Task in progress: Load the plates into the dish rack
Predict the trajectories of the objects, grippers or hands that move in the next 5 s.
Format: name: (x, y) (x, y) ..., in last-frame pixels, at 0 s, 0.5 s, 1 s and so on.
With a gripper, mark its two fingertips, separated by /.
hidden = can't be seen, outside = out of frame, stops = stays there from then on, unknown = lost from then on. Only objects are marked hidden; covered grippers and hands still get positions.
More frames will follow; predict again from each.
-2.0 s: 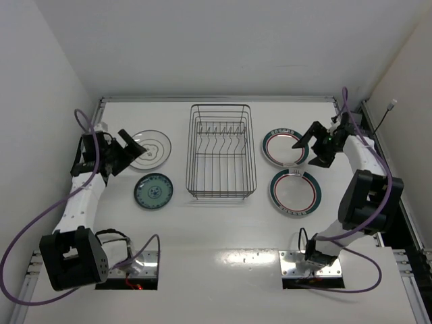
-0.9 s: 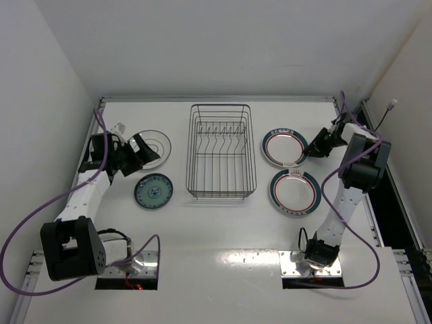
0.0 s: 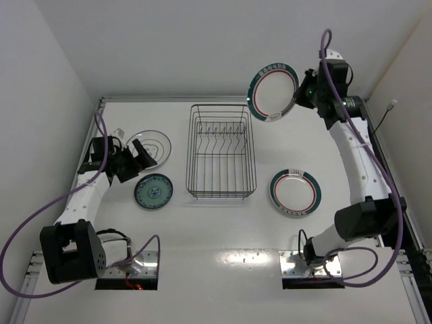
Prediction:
white plate with green and red rim: (273, 92) (259, 123) (248, 127) (242, 130) stops
white plate with green and red rim: (295, 192) (295, 192) (295, 192) (295, 192) (295, 192) (295, 192) (295, 192) (293, 186) (291, 158) (278, 111) (242, 109)
robot's right gripper: (297, 94)/(297, 94) (274, 116)/(274, 116) (261, 114)/(261, 114) (245, 119)/(248, 119) (271, 123)/(287, 124) (303, 192)/(312, 202) (298, 207)/(306, 218) (295, 207)/(295, 208) (313, 166)/(313, 166) (298, 119)/(298, 119) (258, 109)/(258, 109)

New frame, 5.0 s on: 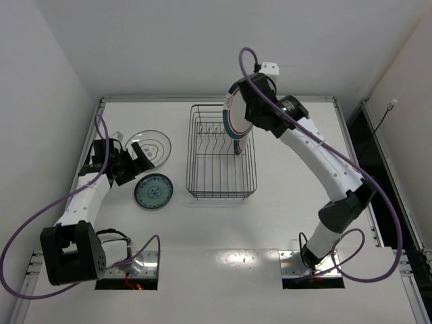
white plate with green and red rim: (239, 109) (235, 114) (232, 120) (233, 130) stops
white plate with thin dark outline: (149, 150) (149, 150) (149, 150) (149, 150) (149, 150) (149, 150) (149, 149) (155, 142) (178, 124) (201, 142) (220, 128)
robot's left gripper: (137, 176)/(154, 165) (138, 176)/(155, 166) (138, 176)/(155, 166) (138, 176)/(155, 166) (140, 180)/(157, 169) (124, 171)/(138, 155) (130, 172)/(137, 161) (137, 154)/(137, 153) (160, 134)/(160, 134) (178, 146)/(178, 145) (163, 155)/(175, 146)
robot's right gripper: (256, 110)/(256, 110) (245, 108)/(245, 108) (246, 113)/(246, 113) (238, 124)/(238, 124) (228, 126)/(237, 124) (231, 119)/(247, 115) (242, 141)/(259, 137) (249, 142)/(266, 138) (231, 145)/(247, 142) (220, 153)/(223, 153) (238, 135)/(238, 135)

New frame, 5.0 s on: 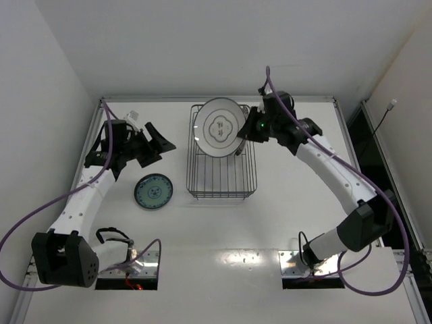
white plate with thin dark outline: (220, 128) (231, 102) (236, 113) (233, 121) (231, 131) stops
small blue patterned plate: (153, 191) (153, 191) (153, 191) (153, 191) (153, 191) (153, 191) (154, 191) (167, 182) (158, 148) (185, 142) (208, 143)
robot's left gripper: (163, 155)/(175, 146) (136, 171)/(154, 157) (122, 178)/(144, 164) (122, 180)/(143, 167) (127, 188)/(149, 175) (140, 205)/(158, 190) (148, 217)/(161, 198) (157, 195)/(157, 195) (146, 156)/(146, 156) (172, 152)/(172, 152) (180, 159)/(188, 150)
robot's right gripper: (238, 135)/(238, 135) (245, 110)/(245, 110) (249, 115)/(249, 115) (242, 122)/(242, 122) (231, 137)/(233, 137) (210, 125)/(227, 126) (222, 131)/(239, 130) (236, 140)/(254, 139) (225, 149)/(241, 148) (206, 152)/(214, 153) (216, 153)/(216, 153)

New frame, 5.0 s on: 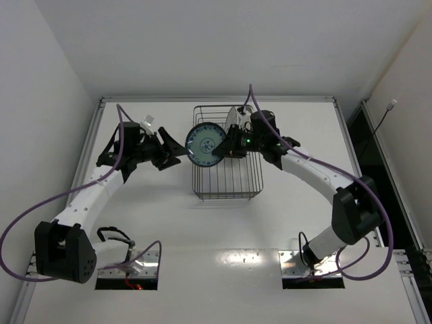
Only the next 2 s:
small blue patterned plate: (207, 144) (233, 116) (224, 122) (224, 132) (223, 136)
robot's left gripper: (182, 159)/(189, 152) (156, 165)/(170, 156) (149, 167)/(163, 158) (146, 169)/(159, 160) (144, 170)/(157, 161)
robot's right gripper: (214, 153)/(214, 153) (238, 125)/(238, 125) (232, 131)/(233, 131) (230, 137)/(230, 137) (220, 137)/(229, 138)

